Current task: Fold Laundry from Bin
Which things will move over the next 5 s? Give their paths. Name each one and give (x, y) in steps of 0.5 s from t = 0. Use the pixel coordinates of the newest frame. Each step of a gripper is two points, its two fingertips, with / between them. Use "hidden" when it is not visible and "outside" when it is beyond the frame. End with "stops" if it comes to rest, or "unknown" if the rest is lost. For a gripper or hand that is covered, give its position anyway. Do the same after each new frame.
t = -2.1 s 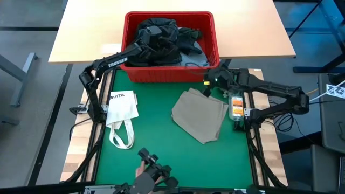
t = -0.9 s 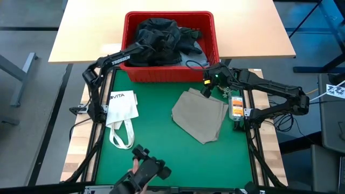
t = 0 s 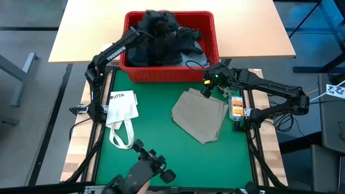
dark blue jeans: (155, 40) (154, 36) (156, 38) (157, 41) (158, 44) (158, 52) (159, 56) (159, 59) (160, 61) (160, 61) (162, 65)
left gripper: (160, 27)/(162, 26) (151, 18)/(153, 16) (149, 22)/(151, 20) (150, 24)/(152, 22) (149, 28)/(150, 26) (143, 42)/(144, 40) (145, 49)/(145, 47) (146, 56)/(147, 53) (147, 58)/(147, 56) (147, 58)/(147, 56) (147, 70)/(148, 68)
right gripper: (201, 92)/(200, 86) (196, 82)/(196, 74) (190, 67)/(192, 57) (183, 60)/(187, 51) (181, 61)/(183, 55) (184, 63)/(186, 58) (184, 76)/(186, 69) (183, 89)/(187, 80) (179, 94)/(183, 84) (176, 87)/(179, 78) (183, 82)/(183, 78)

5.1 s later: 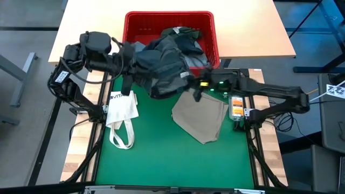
dark blue jeans: (162, 66) (171, 76) (180, 86) (186, 93) (189, 96) stops
left gripper: (147, 73)/(148, 71) (170, 95)/(171, 92) (193, 116)/(194, 114) (211, 132)/(212, 130) (215, 139)/(218, 136) (207, 136)/(211, 131) (194, 124)/(198, 116) (181, 109)/(184, 99) (175, 98)/(178, 88) (172, 96)/(175, 86) (172, 101)/(175, 91)
right gripper: (184, 81)/(185, 79) (200, 88)/(200, 85) (216, 94)/(216, 92) (226, 99)/(226, 97) (228, 100)/(227, 97) (228, 101)/(227, 97) (227, 103)/(226, 96) (227, 107)/(226, 97) (221, 127)/(222, 117) (216, 139)/(221, 130) (213, 145)/(221, 139)

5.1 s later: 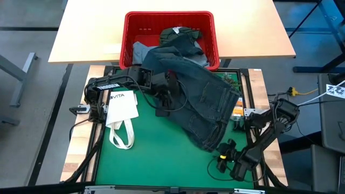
dark blue jeans: (190, 94) (190, 94) (190, 93) (189, 92) (187, 91) (184, 86) (183, 84) stops
left gripper: (172, 102)/(175, 92) (171, 102)/(173, 95) (170, 101)/(171, 98) (164, 97)/(165, 95) (155, 91)/(155, 89) (155, 100)/(156, 98) (153, 107)/(154, 103) (151, 109)/(152, 103) (151, 110)/(151, 102) (156, 112)/(150, 102) (159, 105)/(152, 96)
right gripper: (212, 147)/(220, 141) (211, 145)/(217, 141) (209, 143)/(213, 141) (209, 142)/(211, 140) (214, 136)/(216, 134) (221, 120)/(222, 117) (224, 110)/(224, 108) (225, 109)/(226, 107) stops

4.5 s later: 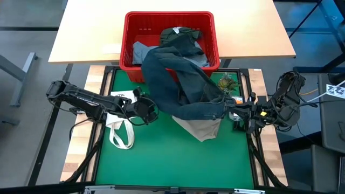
dark blue jeans: (182, 84) (182, 84) (182, 83) (182, 82) (182, 82) (183, 81) (183, 81) (184, 82) (187, 89) (187, 99) (187, 108)
left gripper: (156, 112)/(150, 102) (159, 105)/(152, 96) (160, 101)/(153, 93) (159, 100)/(153, 92) (160, 97)/(155, 91) (160, 92)/(158, 89) (159, 89)/(157, 87) (151, 87)/(150, 85) (151, 101)/(151, 99) (157, 117)/(157, 115) (163, 133)/(164, 131)
right gripper: (226, 108)/(226, 106) (226, 108)/(226, 106) (227, 105)/(227, 103) (227, 103)/(228, 101) (227, 103)/(228, 101) (227, 103)/(228, 101) (227, 103)/(228, 101) (233, 100)/(233, 98) (239, 114)/(238, 112) (239, 122)/(239, 120) (240, 130)/(240, 127)

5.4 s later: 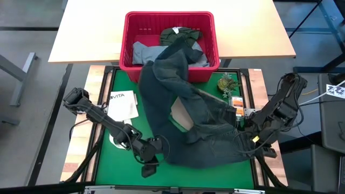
left gripper: (168, 145)/(169, 143) (166, 132)/(167, 127) (164, 118)/(165, 111) (162, 104)/(163, 96) (158, 90)/(157, 82) (155, 75)/(151, 67) (155, 74)/(152, 70) (152, 74)/(151, 72) (149, 82)/(148, 80) (147, 93)/(146, 91) (159, 100)/(159, 97)
right gripper: (240, 136)/(241, 134) (239, 137)/(240, 132) (237, 137)/(238, 129) (236, 138)/(237, 128) (236, 138)/(237, 127) (235, 137)/(237, 127) (235, 137)/(237, 127) (234, 137)/(235, 126) (229, 136)/(231, 124) (224, 133)/(225, 121) (213, 127)/(215, 116)

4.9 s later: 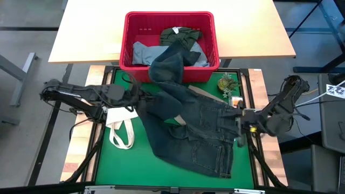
left gripper: (155, 99)/(155, 96) (175, 103)/(175, 101) (178, 102)/(178, 100) (178, 103)/(178, 101) (178, 103)/(178, 100) (178, 110)/(178, 103) (177, 117)/(178, 108) (178, 116)/(178, 107) (176, 115)/(176, 105) (178, 116)/(178, 107) (179, 118)/(181, 109)
right gripper: (218, 127)/(220, 116) (194, 128)/(196, 116) (176, 128)/(181, 117) (175, 117)/(181, 108) (175, 110)/(180, 105) (175, 110)/(176, 108) (183, 118)/(184, 116) (194, 120)/(194, 118) (198, 123)/(197, 117) stops

